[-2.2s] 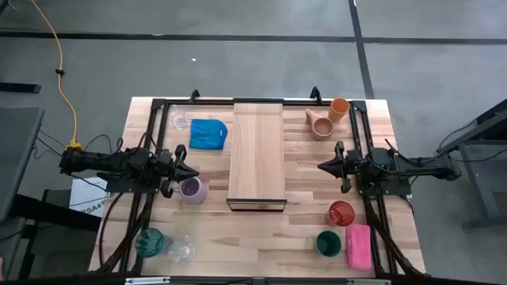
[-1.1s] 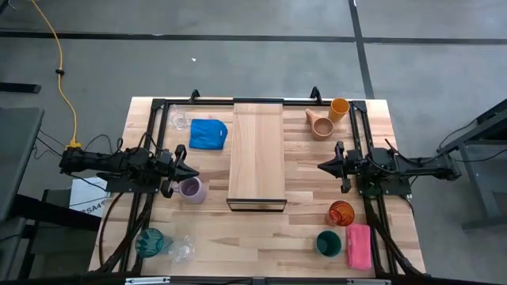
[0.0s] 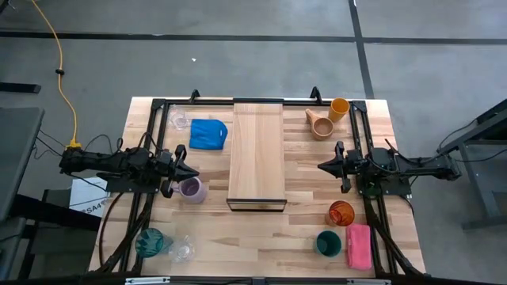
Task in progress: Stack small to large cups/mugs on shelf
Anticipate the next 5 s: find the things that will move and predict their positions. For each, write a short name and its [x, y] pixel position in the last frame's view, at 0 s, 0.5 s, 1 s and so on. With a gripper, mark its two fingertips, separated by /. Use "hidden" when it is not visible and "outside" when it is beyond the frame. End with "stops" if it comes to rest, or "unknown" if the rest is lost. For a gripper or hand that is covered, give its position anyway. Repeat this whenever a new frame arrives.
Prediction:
robot's left gripper: [198, 175]/[198, 176] [198, 175]/[198, 176] [182, 156]/[182, 156] [180, 134]/[180, 135] [214, 133]/[218, 145] [198, 166]/[202, 180] [164, 206]/[162, 220] [151, 218]/[149, 231] [152, 222]/[150, 234] [152, 226]/[151, 229] [150, 227]/[150, 227]

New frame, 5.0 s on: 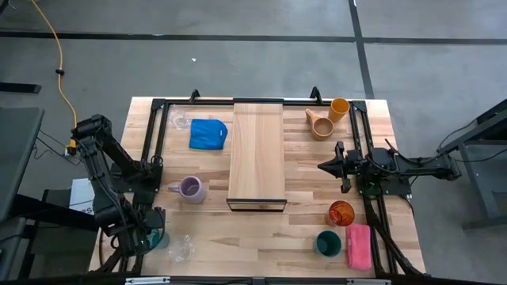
tall translucent teal tumbler: [151, 239] [154, 234] [170, 223] [183, 205] [197, 186] [211, 167] [208, 162] [209, 159] [211, 155] [217, 155] [221, 166]
robot's left gripper: [150, 227]/[150, 227] [151, 220]/[151, 220] [163, 210]/[163, 210] [178, 201]/[178, 201] [189, 181]/[189, 181] [201, 155]/[201, 155] [199, 152]/[199, 152] [198, 150]/[198, 150] [200, 144]/[200, 144] [205, 147]/[205, 147] [211, 157]/[211, 157]

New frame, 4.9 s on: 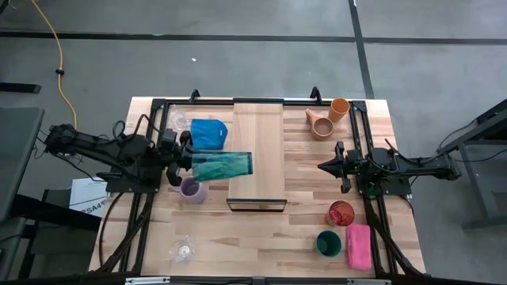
tall translucent teal tumbler: [221, 165] [221, 168] [223, 169] [233, 164] [238, 152] [244, 130] [245, 105] [237, 101] stops
robot's left gripper: [210, 156]/[210, 156] [210, 160]/[210, 160] [212, 160]/[212, 160] [221, 157]/[221, 157] [224, 150]/[224, 150] [229, 122]/[229, 122] [231, 98]/[231, 98] [226, 93]/[226, 93] [227, 94]/[227, 94] stops

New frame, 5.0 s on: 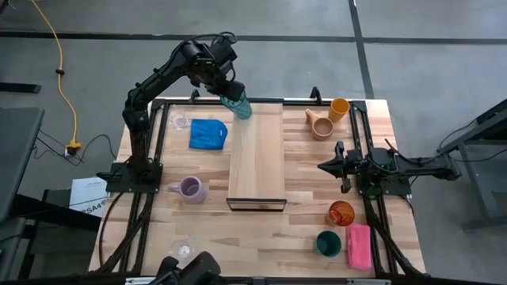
robot's left gripper: [226, 97]/[226, 97] [224, 97]/[227, 98] [224, 96]/[230, 98] [230, 94]/[238, 97] [231, 95]/[239, 97] [229, 92]/[236, 95] [227, 83]/[234, 86] [222, 100]/[225, 108] [207, 140]/[199, 150] [208, 144]/[202, 153] [207, 154]/[199, 164]

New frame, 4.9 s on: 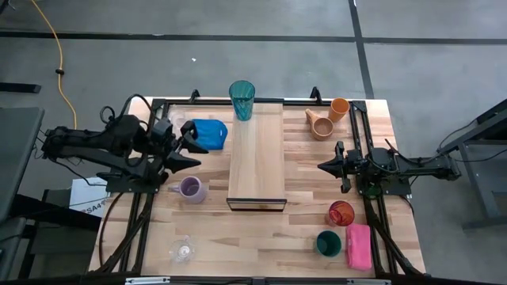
robot's left gripper: [207, 153]/[200, 163] [198, 160]/[190, 170] [193, 151]/[186, 160] [198, 152]/[192, 160] [202, 157]/[202, 158] [199, 152]/[199, 152] stops
robot's right gripper: [317, 167]/[317, 167] [317, 167]/[317, 167] [317, 167]/[317, 167] [317, 167]/[317, 167] [317, 167]/[317, 167] [317, 167]/[317, 167] [329, 154]/[329, 154] [333, 151]/[333, 151] [326, 169]/[323, 165] [338, 219]/[335, 209] [329, 234]/[323, 219]

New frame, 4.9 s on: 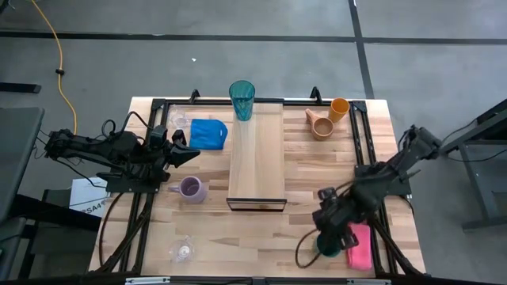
dark green plastic cup: [327, 244] [327, 244] [326, 243] [311, 228] [285, 202] [265, 167] [265, 162] [271, 137] [280, 107] [276, 109] [274, 108]
robot's right gripper: [331, 232]/[325, 218] [329, 240]/[322, 227] [323, 234]/[322, 232] [309, 215]/[309, 215] [286, 182]/[286, 182] [277, 154]/[277, 154] [276, 151]/[276, 151] [293, 118]/[293, 118] [288, 101]/[288, 101] [283, 103]/[283, 103] [281, 102]/[281, 102]

